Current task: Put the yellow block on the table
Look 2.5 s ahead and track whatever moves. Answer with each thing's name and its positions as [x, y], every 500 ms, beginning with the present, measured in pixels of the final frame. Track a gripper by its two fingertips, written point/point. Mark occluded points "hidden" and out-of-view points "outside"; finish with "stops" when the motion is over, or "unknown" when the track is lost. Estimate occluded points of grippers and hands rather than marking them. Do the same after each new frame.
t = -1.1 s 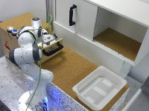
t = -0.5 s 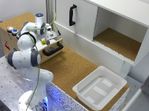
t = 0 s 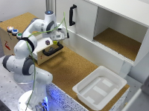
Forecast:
yellow block: [55, 42] [62, 49] [67, 57] [74, 64] [80, 65] [86, 66]
gripper: [57, 39]/[54, 39] [66, 47]/[62, 46] [69, 54]/[67, 53] [76, 62]/[74, 60] [84, 65]/[82, 63] [89, 64]/[87, 63]

